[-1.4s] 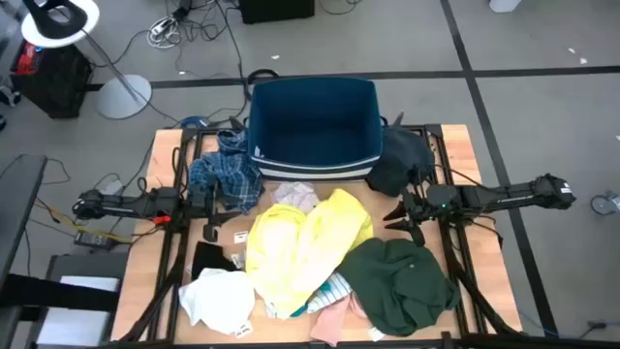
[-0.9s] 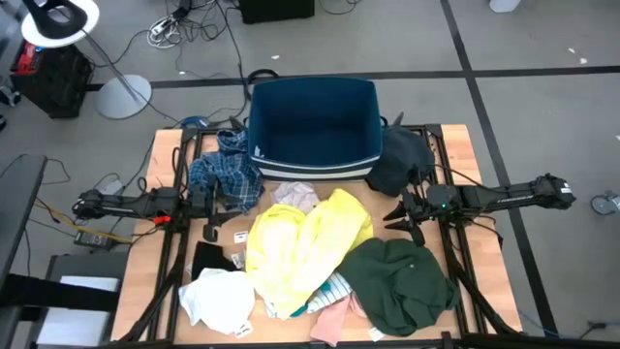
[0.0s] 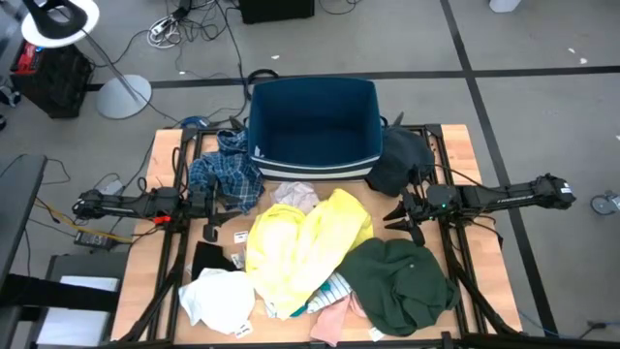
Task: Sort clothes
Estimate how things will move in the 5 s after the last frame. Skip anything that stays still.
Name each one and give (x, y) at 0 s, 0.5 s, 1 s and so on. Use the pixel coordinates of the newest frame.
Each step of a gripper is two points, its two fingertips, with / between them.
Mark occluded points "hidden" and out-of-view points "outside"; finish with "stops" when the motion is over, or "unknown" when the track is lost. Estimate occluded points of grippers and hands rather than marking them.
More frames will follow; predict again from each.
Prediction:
robot's right gripper: (385, 227)/(383, 220) (385, 227)/(383, 220) (385, 227)/(383, 220) (385, 227)/(383, 220) (385, 227)/(383, 220) (385, 227)/(383, 220) (385, 227)/(383, 220) (382, 224)/(381, 217) (381, 211)/(381, 206) (406, 171)/(407, 170) (416, 156)/(420, 153)

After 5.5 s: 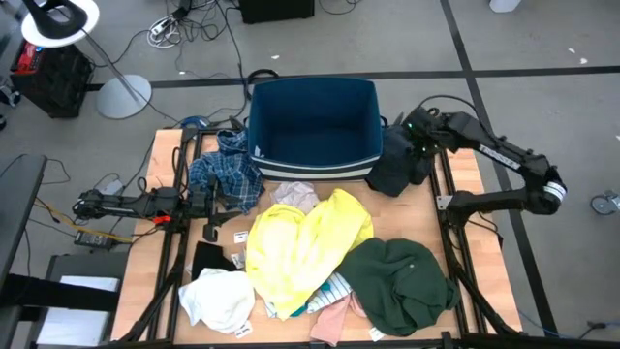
dark gray cap: (399, 161) (399, 161) (400, 163) (411, 158) (431, 129) (409, 102) (384, 82) (352, 101) (324, 129) (321, 139) (321, 139)
blue fabric basket: (315, 130) (315, 130) (315, 130) (324, 133) (346, 141) (329, 137) (322, 136) stops
robot's right gripper: (405, 161)/(416, 154) (395, 168)/(410, 159) (397, 173)/(401, 171) (424, 159)/(426, 159) (432, 129)/(434, 129) (414, 103)/(416, 102) (396, 80)/(398, 79) (353, 99)/(355, 98) (327, 126)/(331, 122) (333, 126)/(339, 117) (372, 139)/(378, 129)

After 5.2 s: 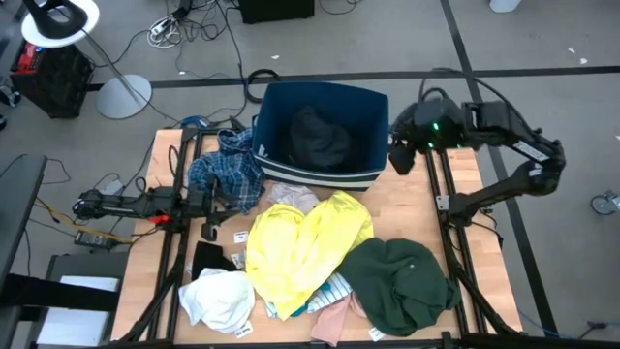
robot's left gripper: (242, 200)/(241, 211) (239, 195)/(239, 206) (215, 168)/(219, 177) (220, 169)/(226, 177) (223, 164)/(231, 170) (226, 157)/(235, 162) (222, 153)/(235, 160) (230, 159)/(243, 167) (235, 164)/(242, 169) (225, 167)/(225, 167) (216, 147)/(216, 147)
robot's right gripper: (385, 150)/(393, 141) (375, 188)/(382, 179) (367, 220)/(371, 210) (362, 225)/(366, 214) (362, 226)/(365, 215) (362, 223)/(365, 212) (363, 223)/(365, 212) (363, 223)/(365, 212) (363, 224)/(365, 213) (363, 223)/(366, 212) (367, 226)/(370, 215)

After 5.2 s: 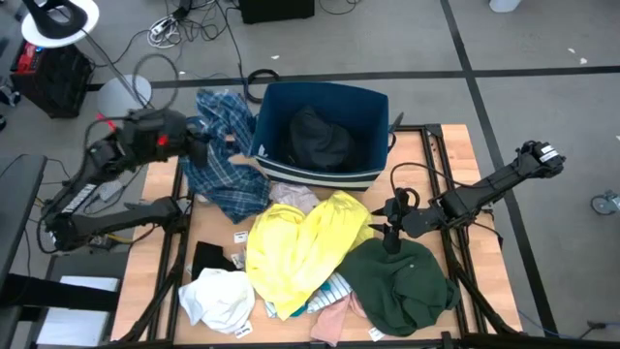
blue plaid shirt: (225, 156) (247, 122) (290, 124) (288, 148) (289, 153) stops
robot's left gripper: (212, 133)/(212, 133) (247, 84)/(247, 84) (320, 88)/(320, 88) (324, 131)/(325, 133) (320, 149)/(324, 156) (310, 123)/(314, 131) (266, 122)/(271, 132) (235, 163)/(240, 171) (244, 184)/(249, 190) (246, 186)/(250, 190) (246, 163)/(246, 163)

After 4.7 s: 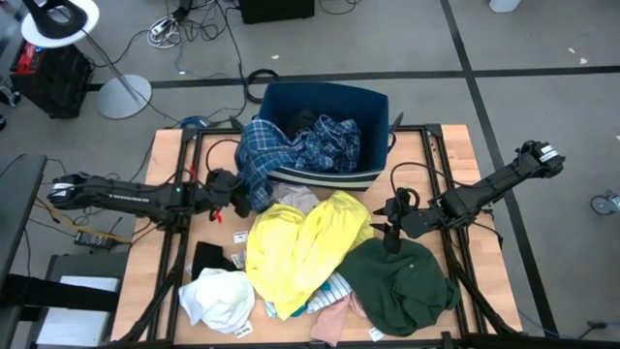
blue plaid shirt: (291, 157) (285, 155) (280, 134) (292, 131) (309, 133) (310, 143) (310, 152) stops
robot's left gripper: (249, 186)/(249, 187) (239, 136)/(239, 136) (264, 63)/(264, 63) outside (339, 60)/(339, 60) (312, 121)/(312, 121) (305, 144)/(307, 145) (307, 142)/(313, 147) (309, 119)/(315, 125) (288, 127)/(294, 135) (295, 151)/(301, 156)

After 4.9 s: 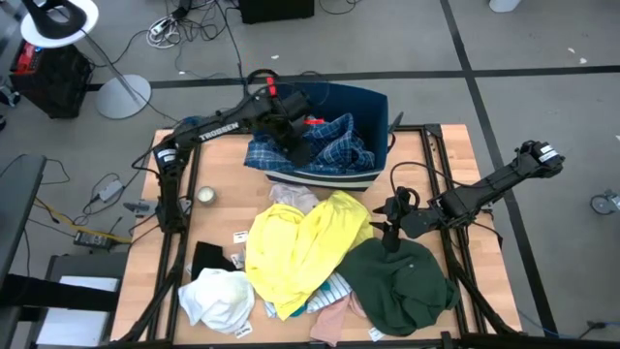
yellow shirt: (303, 249) (303, 249) (303, 249) (303, 249) (303, 249) (303, 249) (303, 249) (303, 249) (303, 250) (299, 244) (301, 198)
robot's left gripper: (294, 148)/(300, 155) (295, 155)/(301, 159) (305, 138)/(311, 143) (299, 116)/(305, 123) (268, 143)/(272, 152) (248, 173)/(252, 181) (248, 184)/(251, 192) stops
robot's right gripper: (370, 224)/(374, 213) (370, 224)/(373, 213) (370, 223)/(374, 212) (371, 224)/(374, 212) (370, 224)/(373, 213) (366, 224)/(369, 213) (337, 230)/(338, 218) (305, 244)/(305, 230) (304, 244)/(303, 237) (300, 210)/(300, 209) (301, 99)/(301, 99)

